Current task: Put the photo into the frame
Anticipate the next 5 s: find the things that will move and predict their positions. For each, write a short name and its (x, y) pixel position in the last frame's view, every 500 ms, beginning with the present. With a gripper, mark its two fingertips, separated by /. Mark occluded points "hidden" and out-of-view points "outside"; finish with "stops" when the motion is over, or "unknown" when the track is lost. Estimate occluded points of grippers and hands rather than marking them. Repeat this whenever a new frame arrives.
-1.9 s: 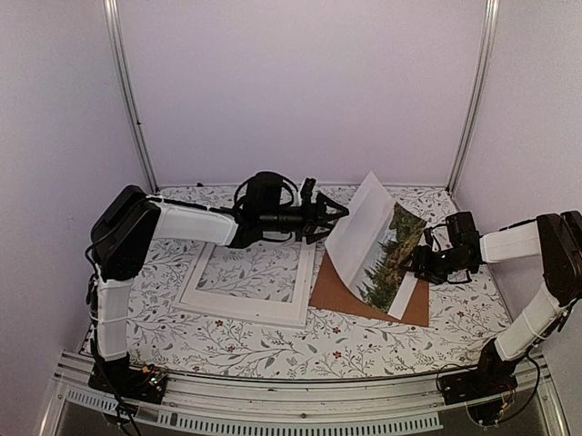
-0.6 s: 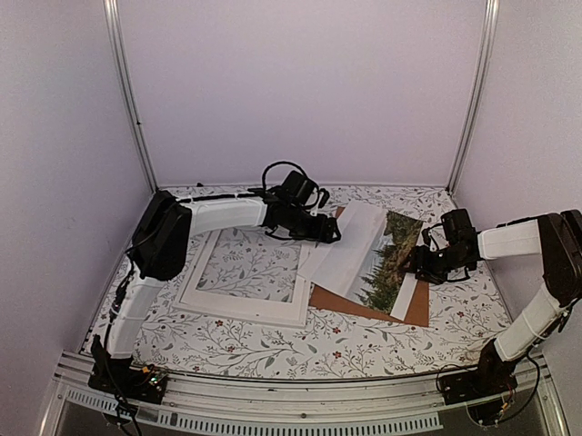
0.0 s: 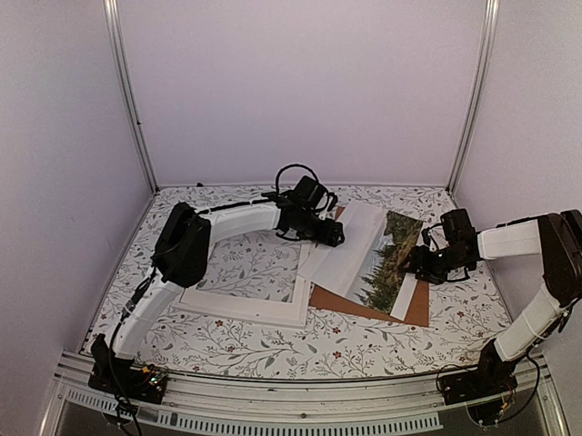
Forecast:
landscape photo: (364, 257) (363, 259) (363, 261) (365, 262) (366, 262) (364, 262) (362, 263) (363, 263) (359, 265) (347, 267) (339, 266)
white picture frame: (252, 263) (249, 263) (246, 263) (246, 263) (246, 263) (246, 263) (246, 263) (246, 263) (245, 263) (239, 262) (236, 261)
brown backing board: (376, 263) (376, 263) (376, 263) (376, 263) (376, 263) (375, 263) (374, 263) (373, 263) (369, 263) (358, 263) (352, 263)
robot's left gripper: (321, 236)/(343, 241) (321, 246)/(343, 253) (315, 256)/(338, 260) (315, 257)/(336, 255) (322, 251)/(340, 246) (317, 254)/(336, 251) (312, 257)/(333, 257) (317, 260)/(339, 260) (317, 260)/(339, 258) (293, 260)/(316, 257) (272, 262)/(295, 260)
robot's right gripper: (399, 268)/(416, 277) (399, 268)/(416, 277) (399, 269)/(416, 277) (399, 269)/(416, 277) (399, 269)/(415, 277) (398, 269)/(415, 277) (398, 269)/(414, 277) (397, 269)/(414, 277) (393, 270)/(409, 278) (377, 272)/(394, 278) (375, 273)/(392, 278)

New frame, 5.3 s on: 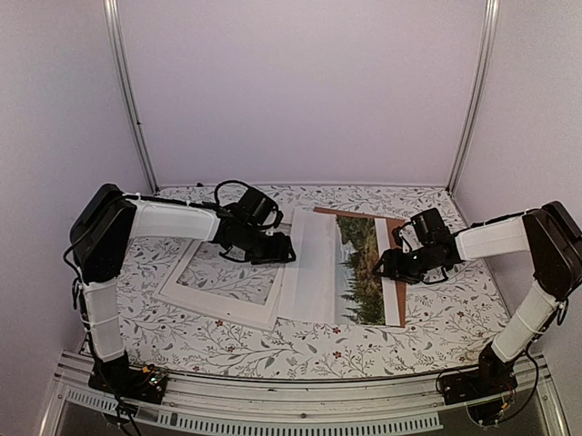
landscape photo: (337, 266) (337, 266) (337, 266) (337, 264) (326, 236) (259, 183) (250, 200) (260, 239) (287, 263) (296, 268) (296, 268)
robot's left gripper: (275, 260)/(294, 258) (282, 265)/(296, 264) (286, 266)/(294, 265) (291, 262)/(292, 262) (292, 224)/(292, 224) (233, 177)/(233, 177) (180, 160)/(180, 160) (286, 242)/(286, 242) (325, 272)/(325, 272) (338, 280)/(338, 280) (340, 289)/(343, 289)
robot's right gripper: (373, 273)/(390, 278) (372, 273)/(390, 278) (372, 273)/(390, 278) (372, 273)/(390, 278) (375, 254)/(396, 259) (380, 241)/(402, 247) (377, 242)/(398, 248) (373, 239)/(393, 247) (370, 241)/(389, 252) (355, 245)/(372, 259) (345, 258)/(362, 271)

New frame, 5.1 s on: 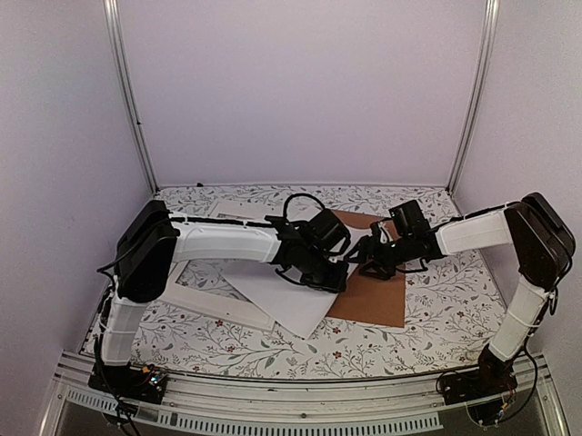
landscape photo: (296, 268) (296, 267) (300, 268) (314, 270) (314, 274) (320, 274) (318, 266) (296, 248) (285, 247) (276, 251) (281, 270)
white picture frame: (236, 261) (236, 261) (236, 261) (236, 261) (238, 261) (261, 266) (286, 274) stops
brown backing board: (351, 263) (351, 263) (351, 263) (351, 263) (354, 263) (376, 262) (397, 261) stops
robot's left gripper: (340, 289)/(345, 290) (333, 290)/(347, 292) (255, 232)/(271, 231) (177, 238)/(198, 232) (180, 247)/(198, 240) (208, 261)/(225, 256) (216, 260)/(236, 256) (183, 236)/(203, 229) (165, 233)/(186, 224) stops
robot's right gripper: (344, 260)/(360, 272) (348, 264)/(353, 268) (356, 263)/(356, 263) (367, 257)/(367, 257) (368, 261)/(368, 261) (371, 259)/(371, 259) (372, 239)/(372, 239) (332, 211)/(332, 211) (298, 196)/(298, 196) (308, 215)/(308, 215) (330, 249)/(330, 249)

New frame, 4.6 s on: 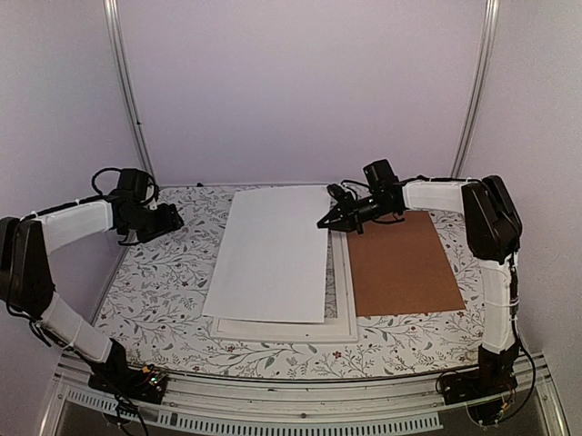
landscape photo: (274, 253) (283, 271) (286, 272) stops
robot's left gripper: (162, 232)/(183, 223) (164, 234)/(185, 225) (165, 235)/(186, 226) (167, 237)/(188, 228) (171, 240)/(192, 232) (176, 241)/(196, 233) (178, 243)/(199, 235) (179, 244)/(200, 236) stops
robot's right gripper: (319, 227)/(319, 227) (333, 252)/(333, 252) (337, 254)/(338, 254) (335, 247)/(336, 248) (331, 247)/(331, 248) (328, 248)/(328, 248) (328, 250)/(331, 251) (329, 251)/(332, 252) (331, 251)/(334, 253) (330, 251)/(337, 254) (333, 246)/(344, 250)

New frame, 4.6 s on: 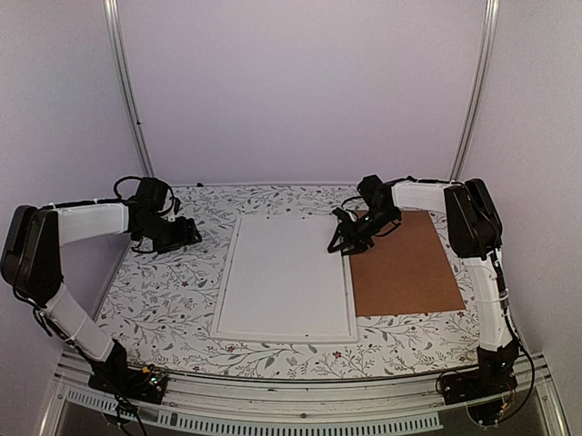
landscape photo: (286, 274) (286, 274) (286, 274) (286, 274) (286, 274) (286, 274) (279, 272) (257, 267) stops
white picture frame: (286, 274) (286, 274) (286, 274) (286, 274) (286, 274) (286, 274) (279, 272) (257, 267) stops
robot's left gripper: (180, 247)/(202, 240) (180, 245)/(201, 238) (180, 222)/(208, 217) (236, 230)/(268, 232) (341, 261)/(374, 273) (367, 290)/(395, 303) (351, 287)/(379, 298) (325, 275)/(354, 282) (341, 276)/(369, 278) (345, 279)/(371, 276) (339, 281)/(365, 277)
robot's right gripper: (330, 251)/(338, 255) (337, 240)/(350, 243) (399, 232)/(417, 235) (440, 244)/(458, 252) (440, 249)/(456, 259) (438, 251)/(454, 261) (438, 252)/(454, 262) (437, 255)/(453, 265) stops

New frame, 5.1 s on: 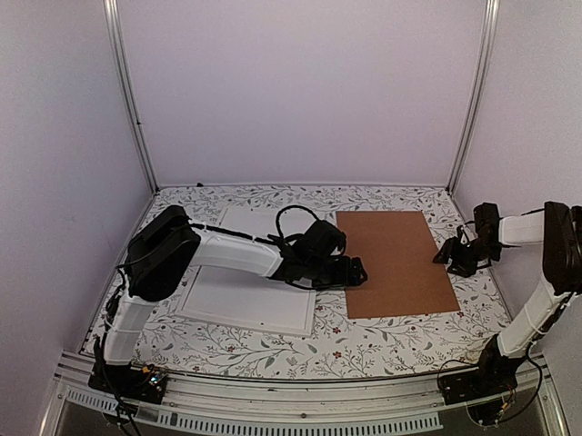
brown backing board: (391, 262) (389, 261) (388, 261) (388, 261) (387, 261) (384, 260) (381, 255) (378, 246) (368, 237) (353, 230) (337, 227)
robot's left gripper: (339, 281)/(365, 277) (339, 281)/(365, 277) (339, 281)/(365, 277) (334, 279)/(361, 275) (334, 279)/(361, 276) (333, 279)/(360, 276) (327, 277)/(354, 274) (324, 277)/(352, 274) (322, 275)/(350, 269) (317, 269)/(345, 264) (298, 208)/(324, 197)
robot's right gripper: (435, 260)/(448, 269) (434, 260)/(448, 269) (430, 262)/(444, 270) (430, 257)/(444, 265) (427, 257)/(442, 263) (426, 259)/(438, 266) (425, 243)/(434, 250) (424, 219)/(430, 226) (404, 191)/(408, 198) (377, 180)/(381, 187) (342, 189)/(346, 197)

